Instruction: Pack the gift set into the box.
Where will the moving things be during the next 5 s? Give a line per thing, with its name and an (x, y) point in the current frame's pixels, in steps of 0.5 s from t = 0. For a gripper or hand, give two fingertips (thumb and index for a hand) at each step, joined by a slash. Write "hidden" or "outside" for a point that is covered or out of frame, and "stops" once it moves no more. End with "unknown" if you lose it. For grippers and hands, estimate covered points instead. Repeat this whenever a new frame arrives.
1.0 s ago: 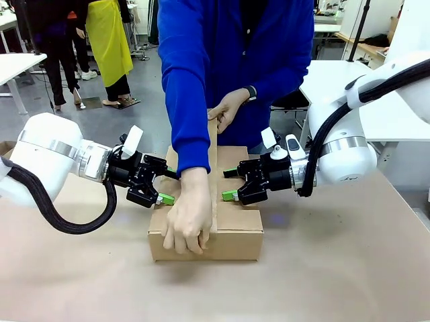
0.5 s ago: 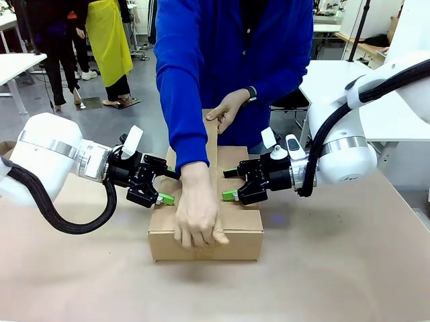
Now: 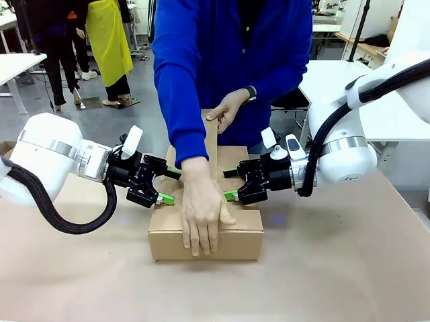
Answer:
brown packing tape roll: (209, 123) (210, 124) (210, 124) hidden hidden (220, 137) (233, 134) (249, 135) (258, 143) (266, 150) (271, 155)
hand on the left: (234, 223)/(214, 252) (233, 192)/(214, 222) (232, 161)/(215, 193) (231, 144)/(215, 176) (229, 139)/(215, 167) (226, 132)/(215, 155) (215, 136)/(207, 150) (202, 143)/(195, 150) (192, 144)/(186, 151) (183, 145)/(176, 153) (177, 146)/(171, 154)
hand on the right: (207, 118)/(218, 133) (207, 116)/(218, 132) (207, 114)/(217, 130) (208, 120)/(216, 134) (210, 130)/(216, 143) (213, 128)/(219, 140) (227, 125)/(237, 136) (242, 130)/(255, 137) (249, 138)/(260, 145) (255, 147)/(265, 152) (259, 152)/(268, 157)
robot's left gripper: (174, 202)/(181, 177) (174, 202)/(181, 177) (174, 203)/(181, 178) (174, 203)/(181, 178) (174, 203)/(181, 178) (174, 203)/(181, 178) (174, 203)/(181, 178) (174, 203)/(181, 177) (173, 201)/(179, 177) (72, 162)/(85, 140) (55, 162)/(66, 141)
robot's right gripper: (224, 176)/(222, 195) (224, 176)/(222, 195) (224, 176)/(222, 195) (224, 176)/(222, 196) (224, 176)/(222, 196) (224, 176)/(222, 195) (224, 176)/(222, 195) (224, 176)/(222, 195) (225, 174)/(223, 193) (331, 125)/(334, 134) (354, 127)/(357, 135)

